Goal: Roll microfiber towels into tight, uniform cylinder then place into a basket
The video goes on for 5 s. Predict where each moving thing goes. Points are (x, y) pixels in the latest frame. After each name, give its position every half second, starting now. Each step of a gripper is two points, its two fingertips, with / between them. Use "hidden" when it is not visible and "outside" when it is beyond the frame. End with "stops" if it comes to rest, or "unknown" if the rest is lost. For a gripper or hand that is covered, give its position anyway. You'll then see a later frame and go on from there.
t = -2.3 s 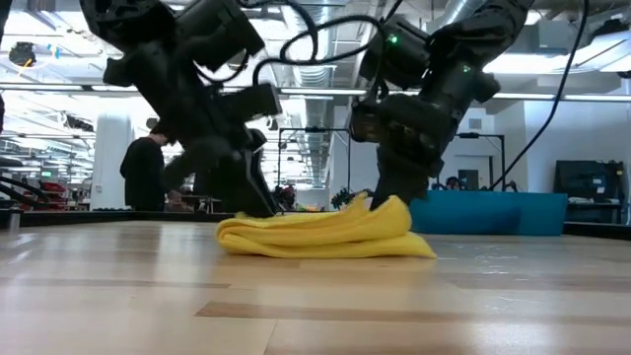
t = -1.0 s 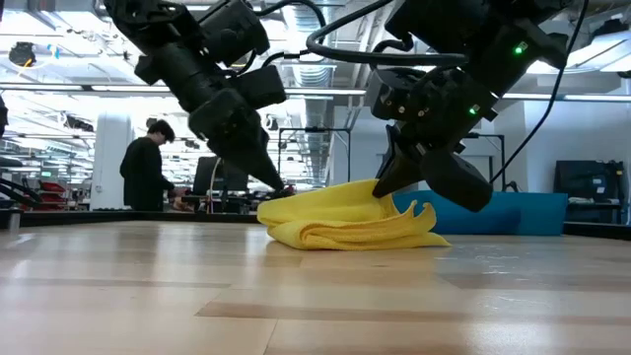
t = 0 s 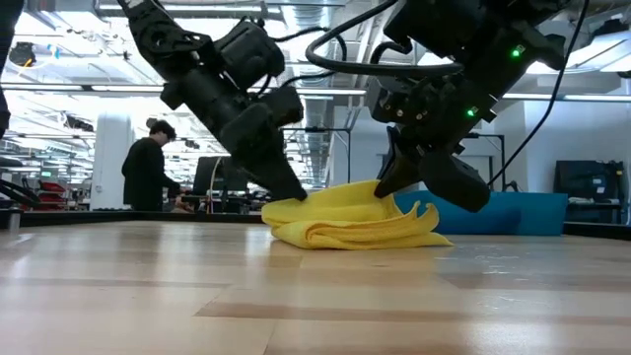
yellow microfiber towel: (350, 219) (349, 219) (344, 217) (336, 214) (329, 211) (323, 218) (317, 225) (317, 227) (318, 229) stops
robot's left gripper: (303, 199)/(303, 195) (299, 213)/(297, 211) (295, 210)/(294, 211) (292, 190)/(292, 191) (291, 180)/(290, 181) (285, 189)/(284, 191) (283, 191)/(273, 203) (259, 154)/(251, 165) (292, 193)/(289, 198) (279, 217)/(273, 224) (270, 236)/(264, 244)
robot's right gripper: (377, 194)/(377, 193) (376, 193)/(376, 192) (377, 199)/(377, 198) (373, 199)/(375, 191) (335, 155)/(343, 153) (321, 206)/(326, 205) (330, 237)/(334, 235) stops

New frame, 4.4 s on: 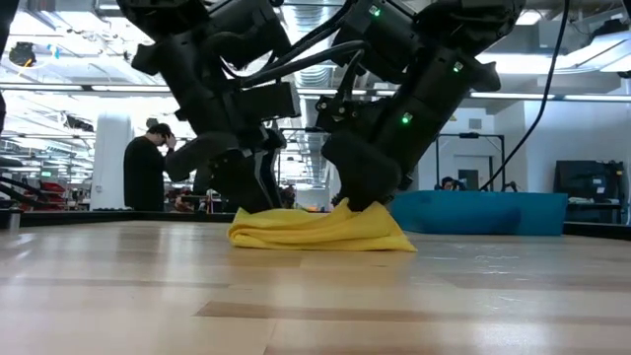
robot's left gripper: (280, 216)/(274, 222) (271, 232)/(266, 241) (270, 237)/(264, 246) (272, 237)/(266, 245) (273, 233)/(268, 242) (272, 229)/(267, 239) (273, 227)/(267, 238) (273, 225)/(267, 236) (277, 208)/(272, 221) (303, 187)/(300, 199) (297, 199)/(293, 211)
robot's right gripper: (334, 241)/(337, 239) (334, 241)/(338, 239) (349, 215)/(356, 212) (314, 202)/(323, 202) (337, 229)/(345, 227) (348, 209)/(355, 206) (371, 187)/(373, 184) (356, 222)/(361, 219) (356, 222)/(362, 220) (354, 221)/(362, 220) (366, 204)/(373, 203)

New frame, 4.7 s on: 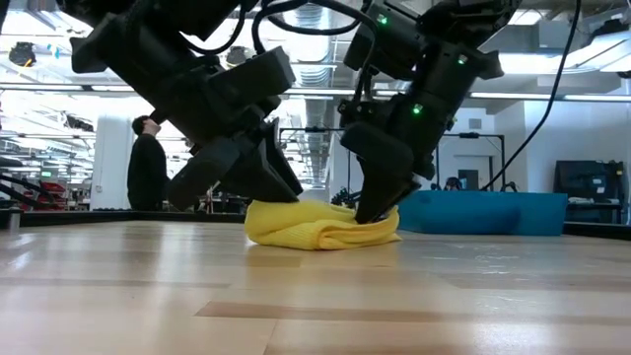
yellow microfiber towel: (321, 226) (327, 225) (333, 224) (339, 224) (347, 224) (356, 225) (362, 222) (362, 219) (354, 217) stops
robot's left gripper: (300, 190)/(297, 203) (296, 203)/(293, 214) (291, 204)/(286, 216) (292, 187)/(289, 200) (327, 197)/(326, 207) (310, 245)/(308, 254) (300, 260)/(295, 268) (295, 264)/(289, 272) (266, 250)/(257, 258) (241, 232)/(230, 240) (305, 179)/(300, 189)
robot's right gripper: (357, 223)/(364, 222) (353, 182)/(360, 183) (338, 210)/(345, 207) (345, 232)/(353, 229) (348, 227)/(356, 224) (358, 233)/(365, 229) (377, 227)/(381, 221) (380, 226)/(384, 217) (370, 231)/(374, 223) (369, 235)/(374, 227) (369, 236)/(373, 229)

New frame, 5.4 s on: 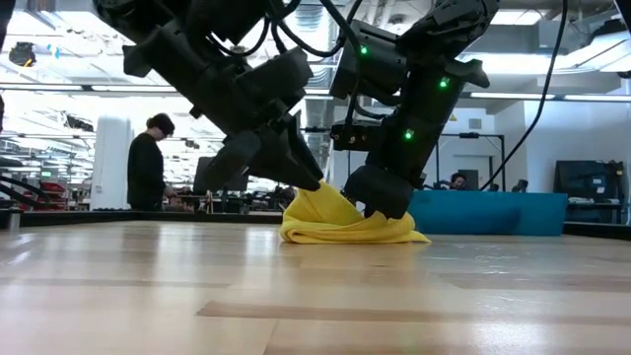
yellow microfiber towel: (349, 217) (348, 218) (348, 220) (347, 221) (347, 223) (348, 224) (349, 226) (352, 226) (358, 226) stops
robot's left gripper: (321, 175)/(318, 184) (308, 196)/(306, 203) (293, 209)/(290, 215) (287, 219)/(284, 226) (287, 154)/(287, 159) (323, 186)/(323, 190) (313, 204)/(309, 209) (304, 221)/(297, 228) (303, 247)/(297, 254) (300, 249)/(293, 257) (298, 250)/(290, 259)
robot's right gripper: (369, 238)/(374, 230) (369, 239)/(374, 231) (367, 237)/(371, 229) (365, 236)/(370, 229) (365, 236)/(370, 228) (365, 236)/(370, 228) (365, 235)/(370, 228) (363, 236)/(371, 227) (378, 226)/(384, 217) (394, 144)/(396, 142) (371, 118)/(372, 125)

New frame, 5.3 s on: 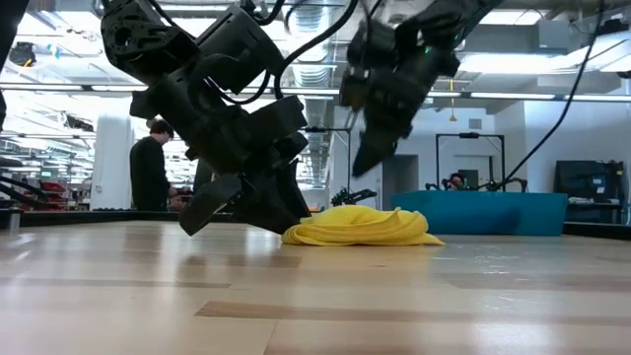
yellow microfiber towel: (360, 227) (359, 226) (358, 225) (359, 226) (362, 227) (361, 219) (361, 213) (362, 208) stops
robot's left gripper: (295, 250)/(288, 260) (295, 250)/(287, 260) (293, 244)/(286, 254) (295, 237)/(289, 248) (296, 232)/(291, 242) (279, 230)/(271, 239) (316, 207)/(308, 216) (356, 183)/(355, 191) (340, 206)/(340, 212) (331, 208)/(332, 214) (323, 213)/(326, 218)
robot's right gripper: (355, 163)/(354, 171) (356, 219)/(351, 227) (373, 234)/(371, 240) (375, 240)/(375, 240) (384, 230)/(384, 230) (378, 202)/(378, 202) (373, 181)/(373, 180) (373, 183)/(372, 183) (373, 185)/(373, 185) (368, 196)/(368, 196) (363, 196)/(363, 196)

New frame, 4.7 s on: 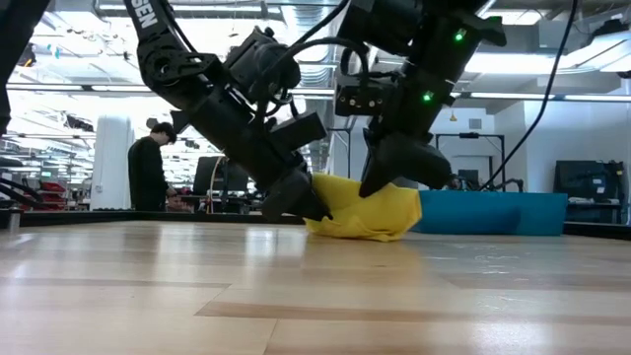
yellow microfiber towel: (361, 208) (359, 209) (362, 210) (365, 212) (367, 213) (369, 214) (375, 217) (381, 219) stops
robot's left gripper: (328, 210)/(330, 215) (324, 211)/(326, 217) (332, 213)/(334, 218) (339, 221)/(342, 227) (349, 216)/(352, 222) (354, 208)/(357, 214) (351, 215)/(352, 224) (360, 211)/(361, 221) (353, 154)/(355, 164) (355, 190)/(355, 196) (342, 229)/(342, 236)
robot's right gripper: (363, 195)/(363, 195) (363, 196)/(363, 196) (367, 197)/(367, 197) (373, 203)/(373, 203) (373, 209)/(373, 208) (375, 210)/(375, 209) (382, 218)/(382, 218) (390, 220)/(390, 220) stops

